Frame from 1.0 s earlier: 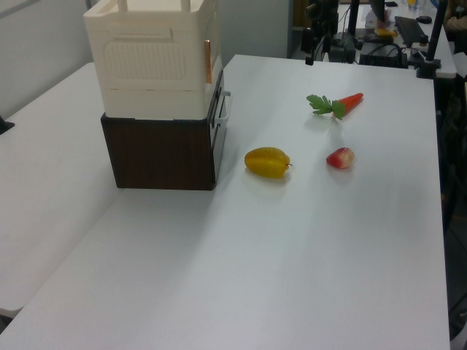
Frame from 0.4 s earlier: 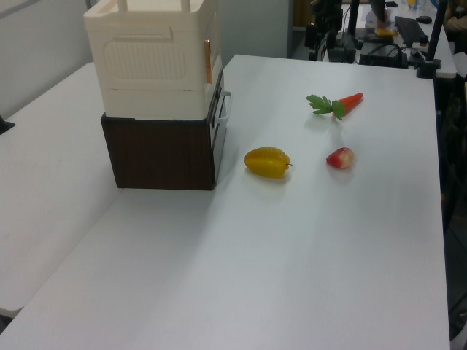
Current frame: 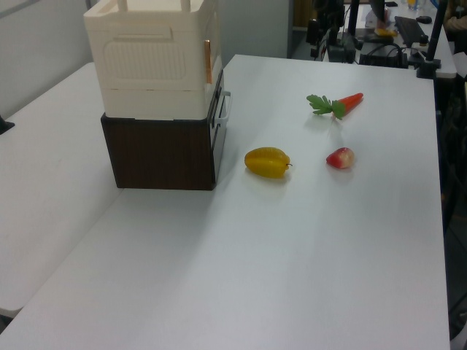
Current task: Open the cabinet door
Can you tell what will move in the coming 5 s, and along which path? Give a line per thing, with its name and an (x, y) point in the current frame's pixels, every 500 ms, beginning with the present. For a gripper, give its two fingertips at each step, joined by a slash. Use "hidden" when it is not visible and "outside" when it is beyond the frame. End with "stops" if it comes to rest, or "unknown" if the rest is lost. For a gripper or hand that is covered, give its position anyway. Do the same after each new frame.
gripper: (331, 47)/(314, 58) (329, 47)/(313, 57) (311, 43)/(297, 49) (277, 36)/(264, 44) (239, 33)/(226, 41) (218, 36)/(203, 45) (219, 41)/(206, 51) (227, 49)/(219, 61) (227, 55)/(221, 65) (214, 56)/(210, 62) (209, 58)/(207, 62)

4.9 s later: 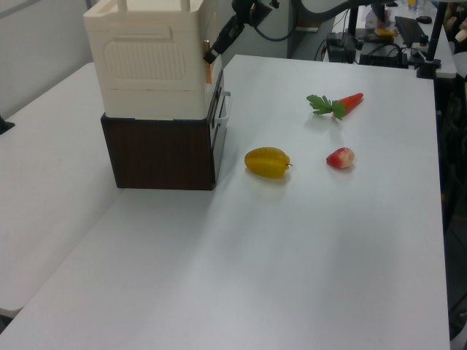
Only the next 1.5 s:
cream cabinet door with copper handle: (212, 44) (214, 45) (241, 42) (259, 33)
gripper: (210, 57)/(206, 62) (215, 59)/(213, 61) (271, 53)/(270, 55) (322, 44)/(310, 56)

